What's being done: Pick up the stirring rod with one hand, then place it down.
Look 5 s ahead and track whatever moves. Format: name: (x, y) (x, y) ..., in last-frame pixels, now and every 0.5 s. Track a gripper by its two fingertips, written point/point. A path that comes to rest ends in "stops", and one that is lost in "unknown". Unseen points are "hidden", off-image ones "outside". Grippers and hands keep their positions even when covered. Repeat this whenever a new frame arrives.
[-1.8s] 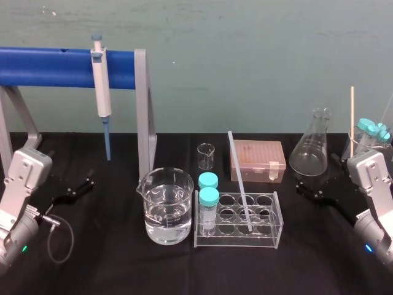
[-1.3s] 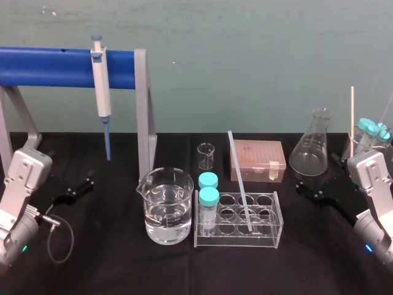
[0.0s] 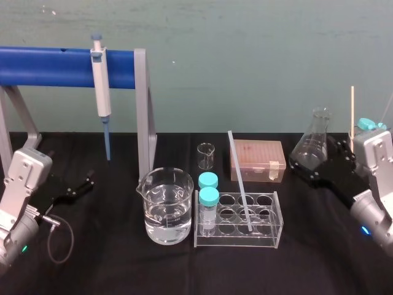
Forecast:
translucent white stirring rod: (240, 181) (240, 181) (240, 181) (240, 181) (240, 181) (240, 181) (240, 181) (243, 173) (248, 161) (259, 132) (287, 102)
robot's right gripper: (291, 156)/(325, 140) (243, 145)/(275, 131) (222, 159)/(251, 145) (214, 164)/(243, 150) (217, 162)/(241, 151) (224, 159)/(235, 154) (230, 158)/(233, 157) (233, 149)/(236, 148) (241, 141)/(243, 139) (254, 113)/(257, 112) (289, 75)/(292, 74)

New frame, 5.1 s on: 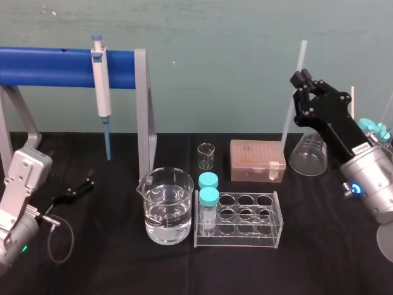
translucent white stirring rod: (293, 96) (308, 98) (305, 101) (302, 104) (301, 106) (301, 107) (300, 109) (295, 113) (266, 127) (248, 143) (247, 149)
robot's right gripper: (293, 74)/(296, 73) (308, 77)/(311, 76) (303, 80)/(307, 79) (301, 83)/(304, 81) (299, 85)/(302, 83) (299, 85)/(302, 84) (299, 87)/(302, 85) (294, 92)/(298, 90) (259, 105)/(262, 104) (244, 124)/(246, 122) (243, 129)/(245, 128)

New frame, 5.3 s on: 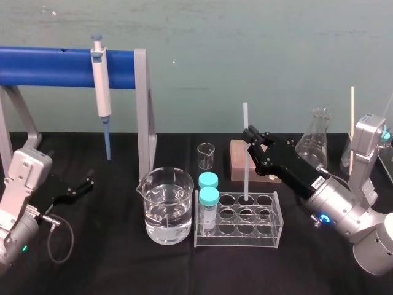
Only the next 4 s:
translucent white stirring rod: (246, 152) (246, 160) (244, 169) (244, 176) (244, 178) (241, 180) stops
robot's right gripper: (242, 132)/(244, 130) (241, 141)/(244, 139) (239, 150)/(242, 149) (239, 156)/(241, 155) (239, 159)/(242, 157) (234, 160)/(243, 154) (228, 163)/(248, 150) (280, 147)/(312, 141) (291, 162)/(324, 157)

